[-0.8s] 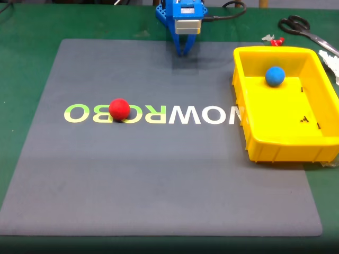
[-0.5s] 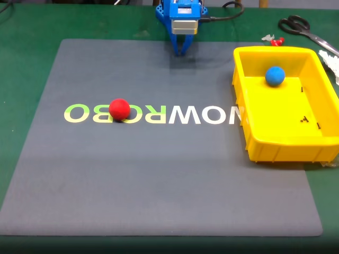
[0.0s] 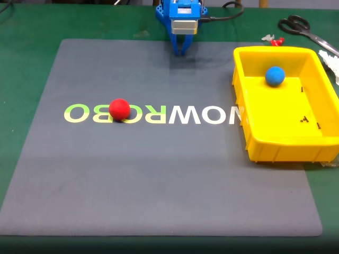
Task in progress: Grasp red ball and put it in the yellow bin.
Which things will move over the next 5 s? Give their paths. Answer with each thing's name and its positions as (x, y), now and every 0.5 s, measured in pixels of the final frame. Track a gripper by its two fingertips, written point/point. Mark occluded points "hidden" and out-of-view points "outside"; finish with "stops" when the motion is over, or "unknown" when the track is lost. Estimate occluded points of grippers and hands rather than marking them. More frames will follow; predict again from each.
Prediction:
red ball: (120, 109) (120, 109) (120, 109) (120, 109) (120, 109) (120, 109) (120, 109) (117, 108) (115, 107) (124, 90) (183, 46)
blue gripper: (177, 56)/(182, 55) (169, 46)/(192, 46) (155, 45)/(190, 47) (133, 60)/(169, 65) (111, 75)/(148, 82) (102, 98)/(139, 104) (102, 111)/(137, 117) (103, 111)/(131, 118) (104, 111)/(126, 118) (114, 96)/(134, 102) (172, 57)/(194, 59)

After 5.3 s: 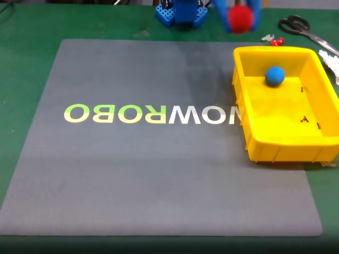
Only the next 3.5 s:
red ball: (240, 19) (302, 12) (295, 61) (290, 93) (291, 96) stops
blue gripper: (229, 32)/(253, 31) (295, 28)/(315, 21) (299, 34)/(326, 24) (299, 35)/(332, 23) outside outside (186, 20)/(190, 21) (178, 56)/(183, 57)

